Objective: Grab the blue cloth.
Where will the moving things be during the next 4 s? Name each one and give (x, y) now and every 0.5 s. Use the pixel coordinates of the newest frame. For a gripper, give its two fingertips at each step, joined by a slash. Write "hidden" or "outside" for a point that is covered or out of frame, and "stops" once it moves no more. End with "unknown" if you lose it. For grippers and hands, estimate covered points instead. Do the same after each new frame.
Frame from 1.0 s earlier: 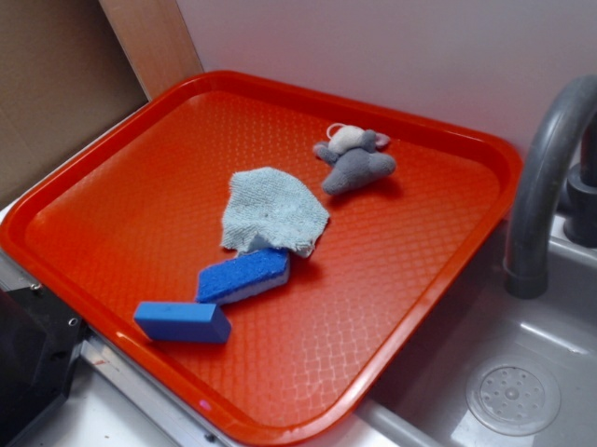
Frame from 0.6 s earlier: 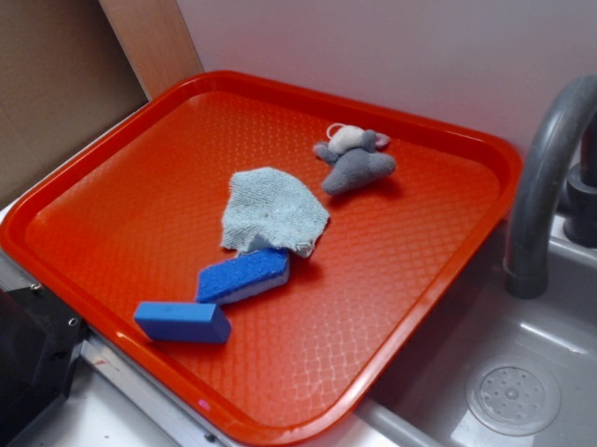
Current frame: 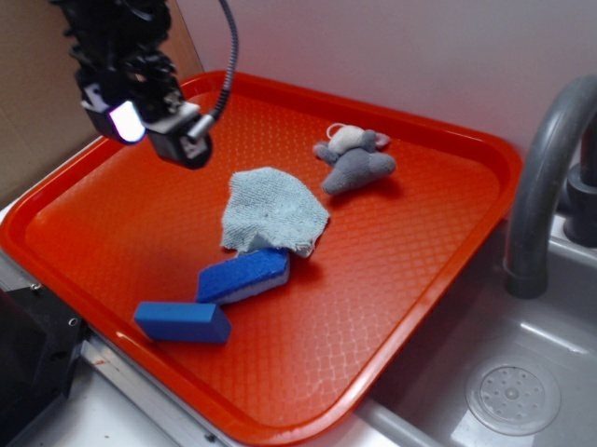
light blue cloth: (272, 212) (272, 212) (272, 212) (272, 212) (275, 212) (283, 214) (287, 223) (262, 196) (184, 48)
blue sponge: (243, 277) (243, 277) (243, 277) (243, 277) (243, 277) (244, 277) (244, 279) (240, 258) (211, 144)
black robot gripper: (127, 141)/(183, 164) (130, 145)/(189, 165) (211, 168)/(271, 185) (210, 165)/(266, 189) (221, 166)/(275, 191) (248, 176)/(297, 198) (263, 202)/(302, 229) (231, 170)/(260, 190) (147, 11)/(177, 22)

